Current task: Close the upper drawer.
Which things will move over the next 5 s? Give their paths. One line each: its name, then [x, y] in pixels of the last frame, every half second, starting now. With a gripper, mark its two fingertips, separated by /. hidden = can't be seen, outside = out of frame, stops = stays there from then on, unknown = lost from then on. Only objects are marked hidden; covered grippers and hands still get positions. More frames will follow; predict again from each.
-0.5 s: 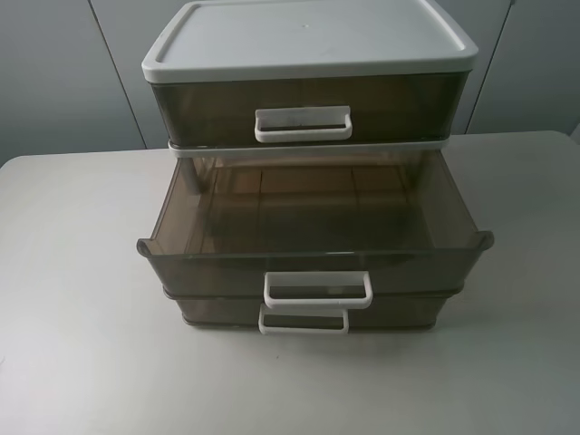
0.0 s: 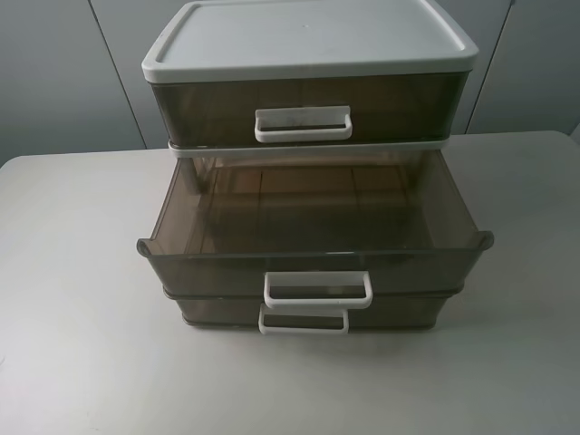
translucent brown drawer with white handle: [314, 227] [314, 227] [314, 227] [314, 227] [314, 227] [314, 227] [317, 223] [322, 212] [316, 197] [312, 186] [310, 177]
black robot gripper: outside outside [552, 314]/[578, 231] [450, 316]/[486, 227] [310, 326]/[362, 237] [267, 358]/[301, 313] [247, 371]/[266, 352] [248, 345]/[259, 334] [241, 307]/[250, 296] [239, 272]/[245, 261] [240, 243]/[244, 232]

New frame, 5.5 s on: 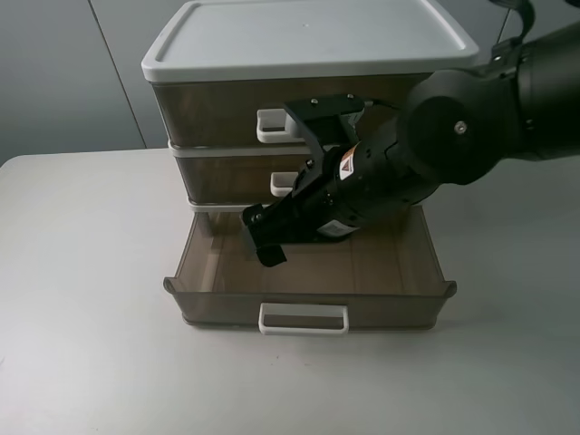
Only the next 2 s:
black robot gripper: [243, 241]/[246, 229] [270, 248]/[273, 237] [440, 189]/[443, 180] outside outside

